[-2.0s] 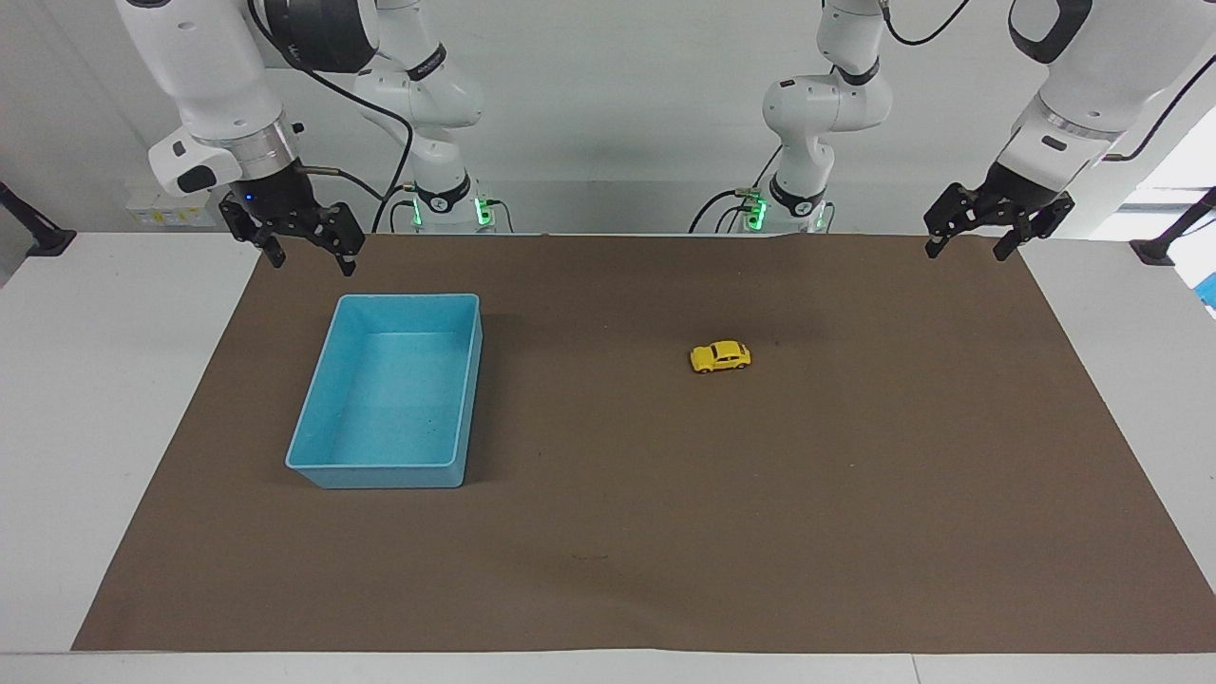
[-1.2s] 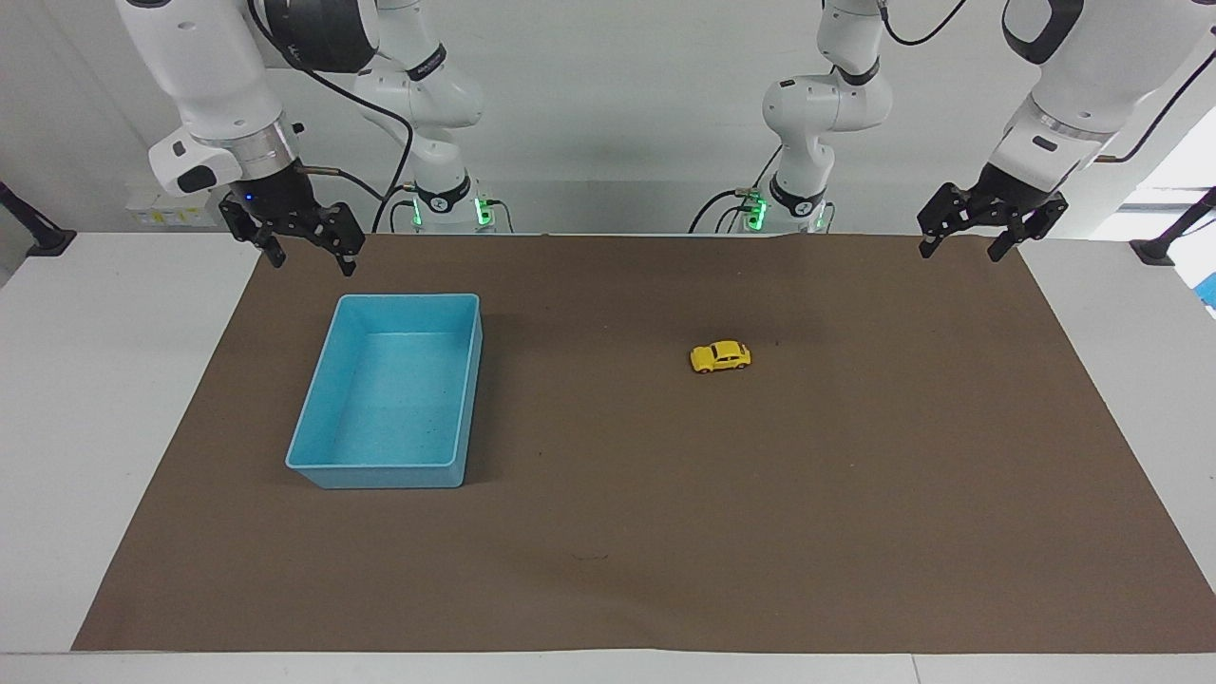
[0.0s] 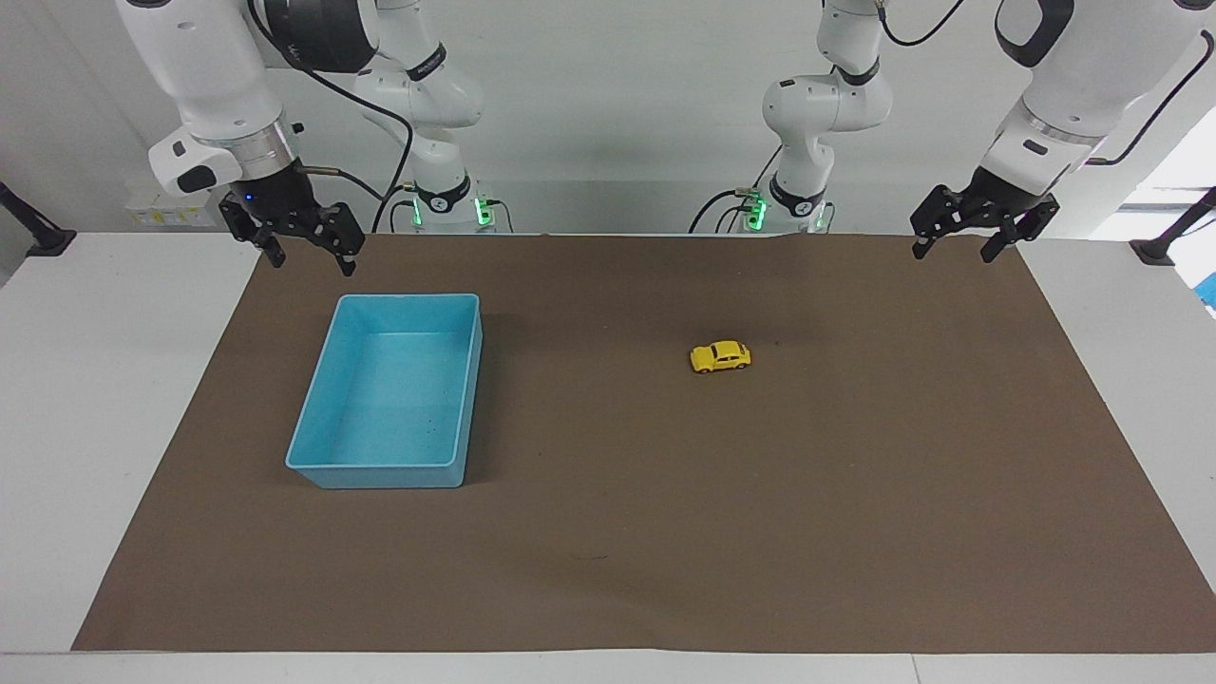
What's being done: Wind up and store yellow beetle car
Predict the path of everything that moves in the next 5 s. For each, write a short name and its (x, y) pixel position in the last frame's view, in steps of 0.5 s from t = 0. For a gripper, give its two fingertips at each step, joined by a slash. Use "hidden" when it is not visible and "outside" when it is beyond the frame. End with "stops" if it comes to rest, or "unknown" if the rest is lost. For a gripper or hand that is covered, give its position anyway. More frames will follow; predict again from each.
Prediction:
yellow beetle toy car: (720, 355) (720, 355) (720, 355) (720, 355) (720, 355) (720, 355) (720, 355) (720, 355) (728, 355) (765, 353) (800, 353)
robot's left gripper: (923, 254)/(986, 256) (898, 271)/(947, 253) (864, 301)/(878, 260) (846, 337)/(830, 289) (821, 361)/(791, 317) (768, 377)/(739, 338) (734, 375)/(710, 337) (732, 370)/(714, 343) (732, 366)/(722, 347) (775, 365)/(765, 346) (811, 365)/(800, 346)

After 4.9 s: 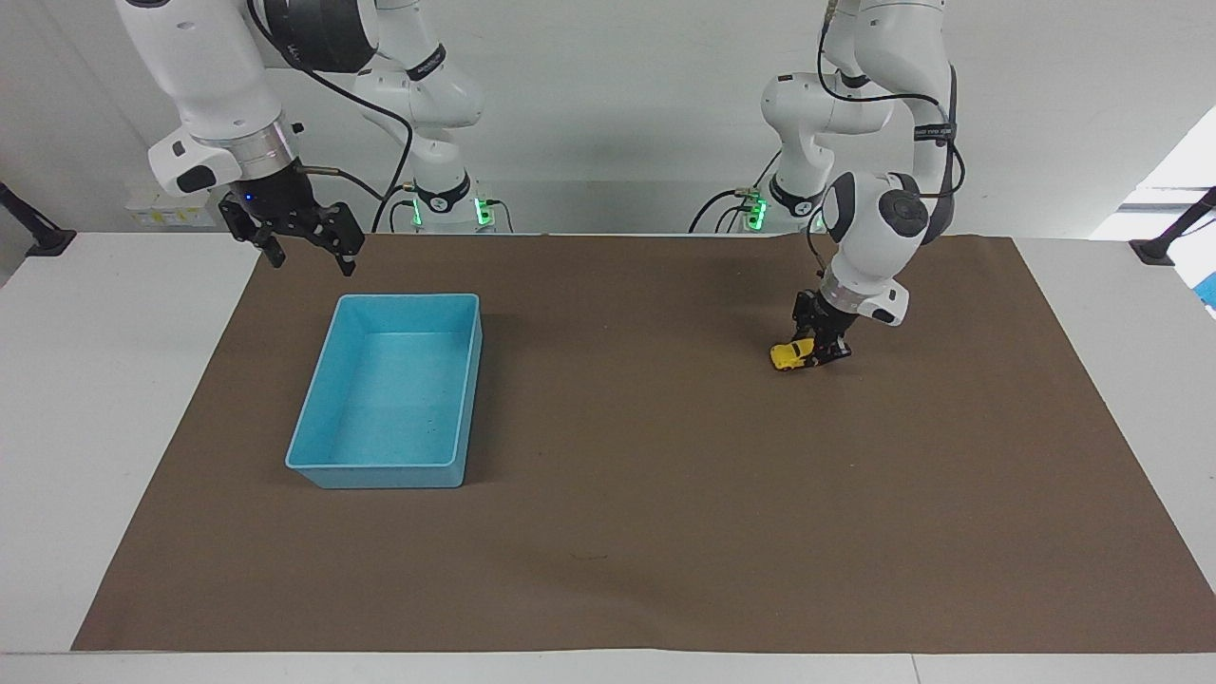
yellow beetle toy car: (800, 353) (798, 354) (699, 369) (551, 394) (513, 399) stops
robot's left gripper: (811, 365)/(800, 346) (827, 372)/(809, 345) (855, 369)/(829, 327) (855, 369)/(830, 327) (858, 371)/(832, 328) (900, 364)/(866, 320) (953, 345)/(909, 301) (958, 299)/(940, 253) (925, 281)/(950, 245) (912, 264)/(968, 253) (922, 246)/(989, 250)
robot's right gripper: (281, 262)/(347, 271) (281, 262)/(347, 271) (281, 262)/(347, 271) (281, 262)/(347, 271) (281, 262)/(347, 271) (282, 262)/(347, 271) (308, 269)/(373, 276) (391, 296)/(450, 309) (472, 298)/(519, 324) (511, 301)/(534, 342) (516, 333)/(519, 379)

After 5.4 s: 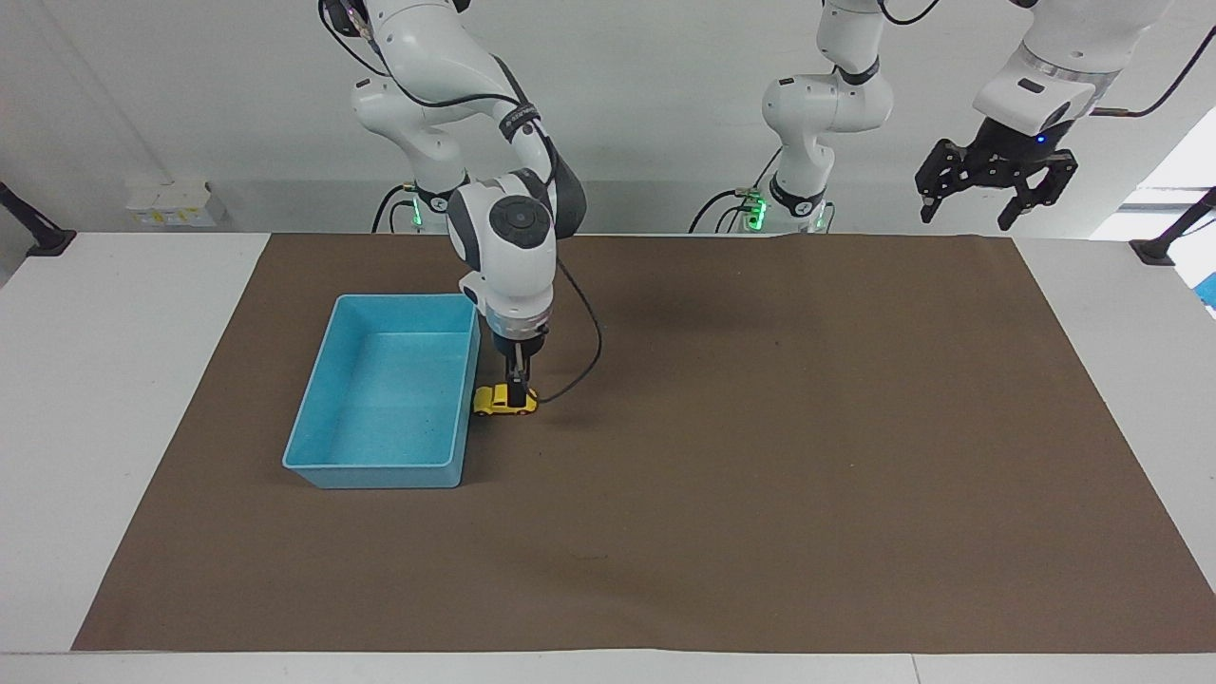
yellow beetle toy car: (505, 399) (505, 399) (510, 397) (537, 388) (555, 381) (532, 366) (494, 360) (448, 364) (400, 371) (393, 373) (401, 377)
robot's right gripper: (517, 359)/(516, 405) (507, 381)/(502, 424) (509, 392)/(507, 415) (542, 378)/(543, 401) (556, 375)/(559, 398) (541, 355)/(554, 375) (485, 347)/(509, 362) (443, 350)/(471, 358) (372, 366)/(402, 367) (381, 366)/(410, 366) (392, 373)/(419, 372)

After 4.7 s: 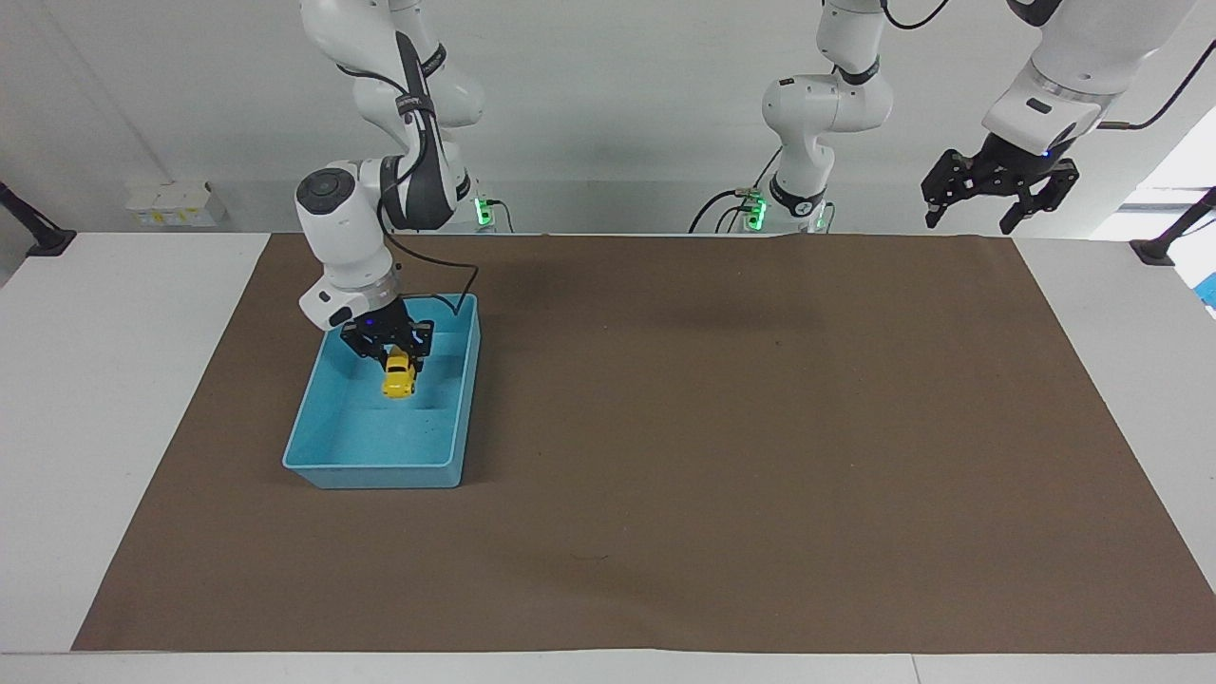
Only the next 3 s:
robot's right gripper: (389, 369)/(417, 368) (393, 375)/(420, 375) (382, 374)/(430, 373) (363, 363)/(417, 361) (332, 343)/(392, 343) (300, 285)/(366, 288) (298, 258)/(365, 259)

